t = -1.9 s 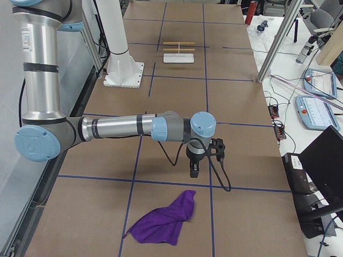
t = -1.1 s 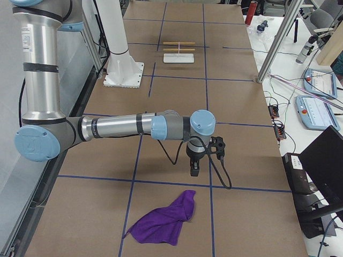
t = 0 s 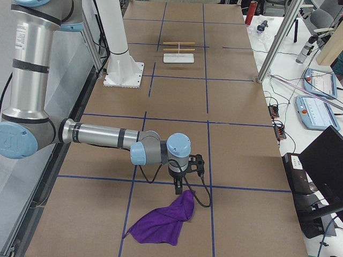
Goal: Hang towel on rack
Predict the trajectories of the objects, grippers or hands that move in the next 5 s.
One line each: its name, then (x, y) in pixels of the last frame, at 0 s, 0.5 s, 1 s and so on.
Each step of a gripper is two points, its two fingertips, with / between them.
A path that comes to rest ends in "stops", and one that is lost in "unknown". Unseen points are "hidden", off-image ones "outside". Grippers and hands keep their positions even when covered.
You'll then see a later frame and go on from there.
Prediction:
purple towel: (163, 221) (163, 221) (163, 221) (163, 221) (165, 221) (169, 200) (174, 152) (180, 104) (180, 73) (180, 62) (184, 58)
robot's left gripper: outside outside outside outside outside outside outside (201, 0)/(201, 2) (201, 10)/(202, 9) (195, 23)/(202, 21) (190, 33)/(199, 31)
robot's right gripper: (177, 172)/(178, 191) (172, 184)/(174, 202) (169, 192)/(170, 207) (166, 200)/(167, 213) (170, 204)/(170, 205) (180, 180)/(180, 180) (181, 129)/(181, 129) (184, 78)/(184, 78) (178, 47)/(178, 47) (182, 38)/(182, 38) (188, 34)/(188, 34)

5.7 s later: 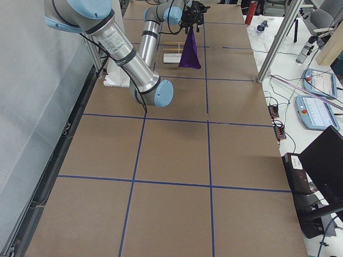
purple towel: (190, 53) (189, 53) (188, 53) (187, 53) (183, 52) (180, 52) stops
robot's left gripper: (187, 35)/(197, 33) (187, 37)/(194, 36) (190, 37)/(190, 37) (189, 36)/(189, 36) (182, 35)/(182, 35) (177, 31)/(177, 31) (179, 29)/(179, 29) (182, 32)/(183, 32) (188, 30)/(189, 30) (195, 22)/(194, 23) (201, 6)/(198, 9)
robot's right gripper: (192, 29)/(191, 29) (191, 28)/(191, 28) (191, 29)/(191, 29) (192, 28)/(186, 33) (193, 31)/(182, 41) (192, 33)/(182, 44) (192, 34)/(182, 44) (193, 35)/(183, 45) (198, 52)/(188, 63) (199, 81)/(193, 93) (198, 102)/(195, 114)

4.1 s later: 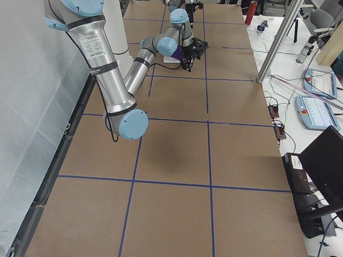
robot's left gripper: (190, 29)/(191, 29) (197, 18)/(195, 20) (202, 1)/(198, 5) outside outside outside outside outside stops
robot's right gripper: (198, 60)/(190, 72) (198, 88)/(193, 99) (198, 109)/(196, 122) (193, 140)/(196, 156) (182, 151)/(186, 169) (182, 150)/(185, 167) (184, 149)/(186, 166) (184, 148)/(187, 166) (184, 147)/(187, 165) stops

